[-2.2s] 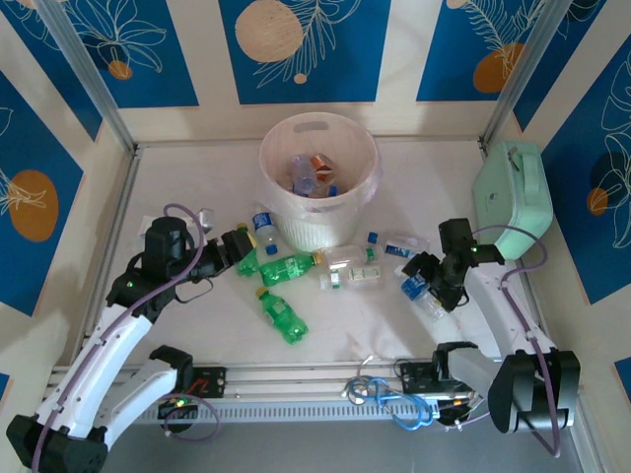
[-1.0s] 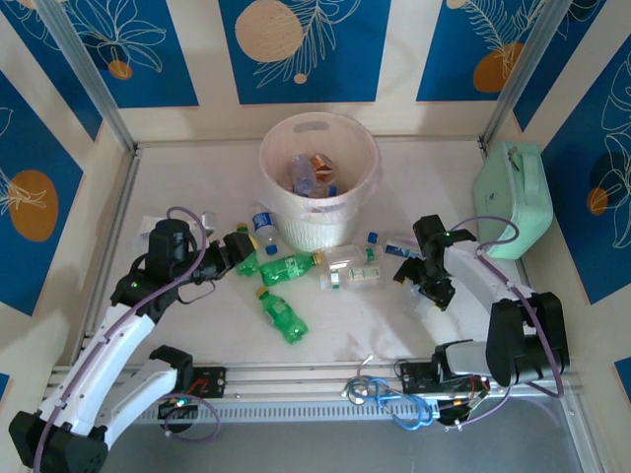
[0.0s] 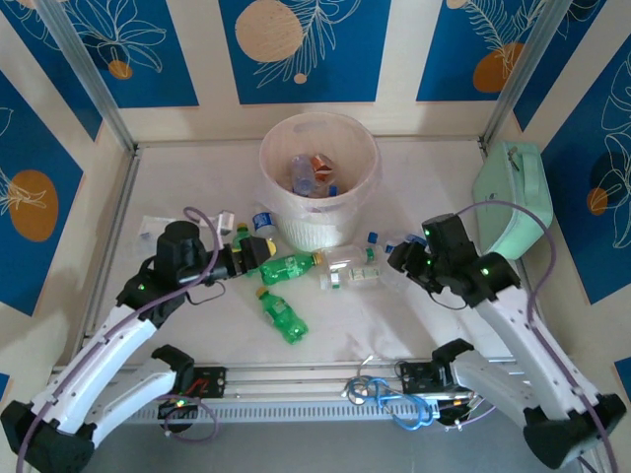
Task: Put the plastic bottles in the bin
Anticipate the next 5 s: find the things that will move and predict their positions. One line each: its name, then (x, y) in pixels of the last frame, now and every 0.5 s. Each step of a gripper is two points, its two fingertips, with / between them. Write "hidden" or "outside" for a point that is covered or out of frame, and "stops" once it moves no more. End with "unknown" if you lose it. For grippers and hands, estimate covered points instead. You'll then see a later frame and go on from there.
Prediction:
water bottle with blue label and white cap: (404, 262) (365, 241) (343, 230) (335, 223) (326, 213) (315, 188) (305, 156) (304, 163) (299, 178) stops
robot's left gripper: (258, 255)/(274, 247) (309, 254)/(324, 271) (319, 253)/(336, 274) (326, 249)/(338, 265) (324, 246)/(336, 260) (298, 185)/(319, 195) (293, 170)/(313, 172) (289, 164)/(317, 167) (259, 167)/(289, 170) (235, 237)/(259, 231) (236, 252)/(257, 243)
robot's right gripper: (396, 260)/(413, 271) (343, 246)/(359, 251) (325, 232)/(341, 239) (319, 232)/(334, 239) (318, 230)/(342, 242) (402, 234)/(428, 254) (408, 252)/(437, 274) (410, 253)/(437, 276) (407, 236)/(436, 261) (405, 222)/(431, 245) (398, 202)/(423, 220)

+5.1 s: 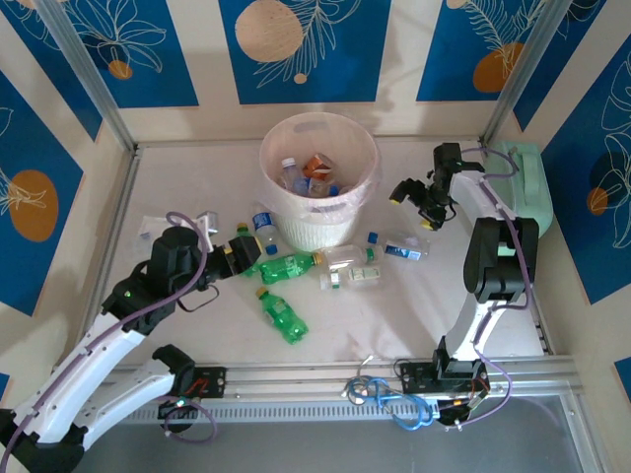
clear bottle with blue cap: (399, 245) (399, 247) (393, 252) (395, 253) (398, 253) (386, 240) (363, 231) (323, 228) (299, 226) (299, 209) (306, 156)
robot's left gripper: (236, 252)/(258, 244) (241, 250)/(263, 241) (244, 249)/(265, 240) (245, 249)/(266, 240) (246, 250)/(268, 241) (249, 236)/(272, 227) (280, 194)/(299, 187) (294, 191)/(305, 187) (299, 193)/(304, 190) (291, 180)/(295, 178) (273, 109)/(277, 104)
robot's right gripper: (397, 204)/(422, 222) (389, 226)/(416, 244) (382, 254)/(411, 268) (387, 259)/(412, 270) (390, 267)/(409, 274) (393, 253)/(411, 260) (333, 262)/(351, 255) (309, 254)/(328, 245) (306, 254)/(326, 245) (309, 253)/(346, 238) (388, 239)/(424, 241)

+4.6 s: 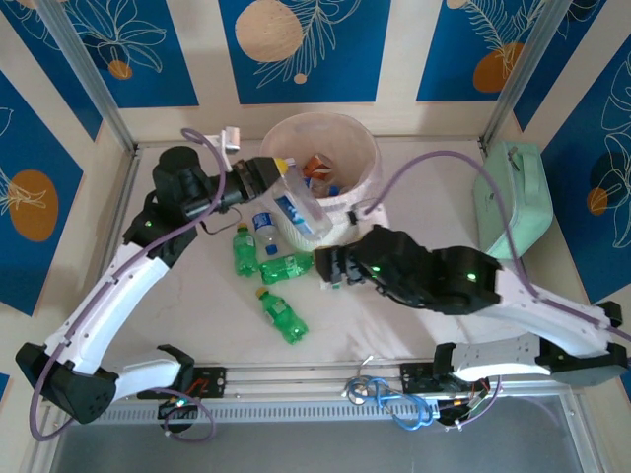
clear bottle with blue cap: (299, 204) (308, 144) (325, 168) (323, 177) stops
clear square bottle with white label: (352, 278) (352, 278) (352, 278) (352, 278) (352, 278) (352, 278) (351, 282) (354, 286) (353, 279) (349, 265) (344, 251)
robot's left gripper: (280, 168)/(285, 165) (278, 104)/(282, 99) (291, 112)/(304, 98) (265, 119)/(287, 105) (233, 211)/(257, 203) (243, 247)/(263, 237) (247, 249)/(265, 240) (248, 249)/(265, 239) (275, 248)/(290, 242) (315, 264)/(320, 268) (321, 272)/(325, 277)
robot's right gripper: (322, 248)/(360, 236) (387, 244)/(424, 247) (396, 255)/(433, 263) (405, 268)/(437, 286) (382, 271)/(406, 296) (371, 264)/(389, 291) (368, 266)/(383, 292) (374, 273)/(386, 291) (362, 264)/(378, 278) (356, 240)/(372, 248) (360, 224)/(374, 233)

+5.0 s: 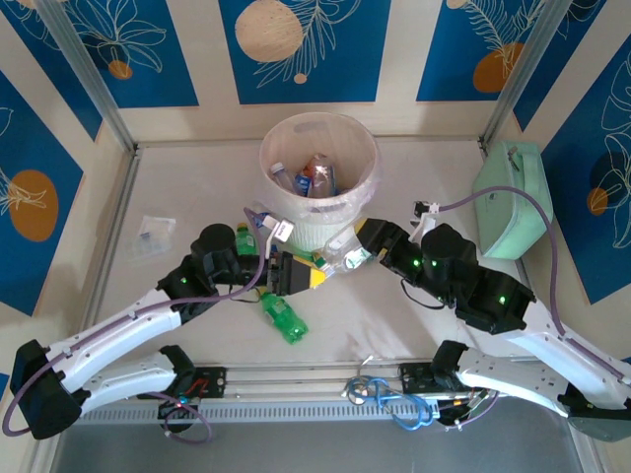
clear bottle with blue cap: (320, 177) (320, 177) (320, 177) (320, 177) (318, 179) (314, 183) stops
clear square bottle with white label: (344, 251) (345, 245) (330, 199) (315, 134) (331, 145) (338, 174) stops
robot's left gripper: (321, 272)/(325, 277) (323, 272)/(325, 275) (310, 237)/(315, 243) (302, 161)/(317, 164) (317, 163)/(331, 163) (318, 169)/(343, 168) (255, 173)/(283, 174) (234, 240)/(258, 236) (240, 260)/(261, 254) stops
robot's right gripper: (360, 224)/(374, 233) (359, 222)/(373, 231) (433, 224)/(458, 251) (435, 266)/(462, 291) (437, 270)/(462, 295) (436, 270)/(461, 295) (407, 260)/(431, 285) (383, 248)/(397, 273) (373, 244)/(385, 267) (369, 245)/(380, 264) (373, 248)/(380, 261)

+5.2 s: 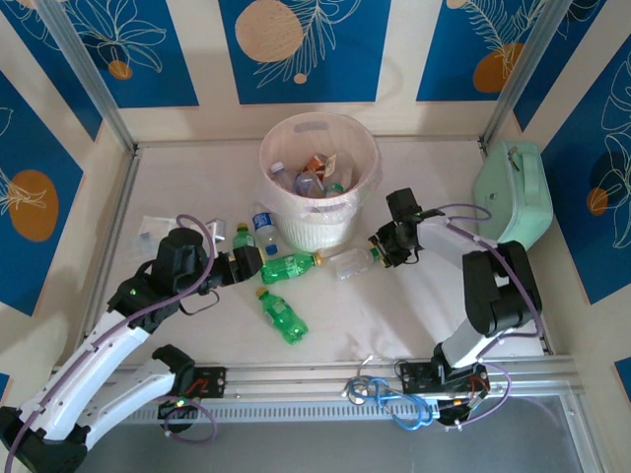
clear square bottle with green neck band: (357, 261) (356, 274) (352, 280) (341, 274) (340, 273) (342, 257) (343, 240) (341, 234) (334, 206) (321, 162) (312, 147)
robot's left gripper: (241, 262)/(261, 256) (261, 260)/(283, 255) (307, 279)/(325, 284) (323, 285)/(336, 295) (329, 282)/(336, 289) (330, 281)/(336, 285) (341, 262)/(339, 261) (340, 258)/(336, 256) (326, 250)/(322, 246) (207, 227)/(240, 216) (204, 256)/(236, 242)
robot's right gripper: (376, 248)/(383, 259) (379, 249)/(389, 257) (364, 239)/(376, 244) (351, 233)/(365, 237) (350, 231)/(364, 235) (347, 218)/(374, 230) (336, 223)/(350, 232) (327, 231)/(337, 234) (324, 215)/(336, 218) (314, 149)/(331, 158) (303, 140)/(323, 147)

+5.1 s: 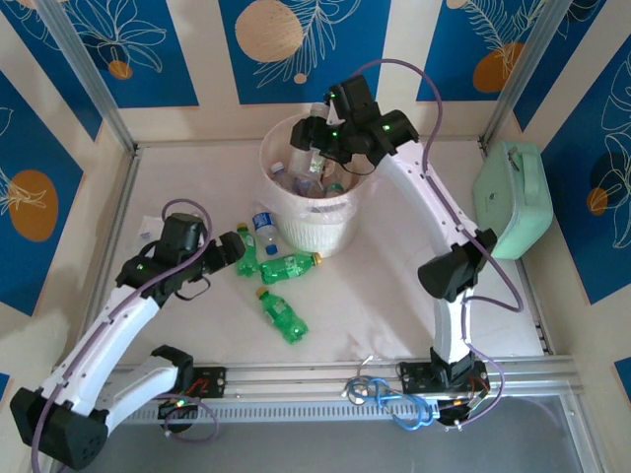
clear square bottle with green neck band: (310, 146) (304, 152) (298, 159) (295, 163) stops
green soda bottle with yellow cap: (245, 250) (245, 250) (245, 250) (244, 251) (242, 251) (240, 242) (255, 210) (272, 194) (287, 197) (288, 196) (327, 148)
robot's left gripper: (208, 261)/(237, 245) (215, 262)/(242, 247) (224, 261)/(249, 247) (230, 256)/(256, 245) (232, 253)/(250, 245) (226, 239)/(242, 229) (256, 213)/(260, 199) (277, 194)/(273, 183) (293, 197)/(286, 188) (293, 198)/(285, 187) (241, 186)/(256, 173)
robot's right gripper: (297, 141)/(322, 149) (292, 151)/(323, 156) (301, 222)/(333, 215) (301, 269)/(332, 261) (301, 272)/(331, 265) (288, 271)/(318, 264) (276, 245)/(303, 245) (271, 232)/(294, 234) (271, 222)/(288, 226) (275, 222)/(288, 226) (310, 166)/(327, 173)

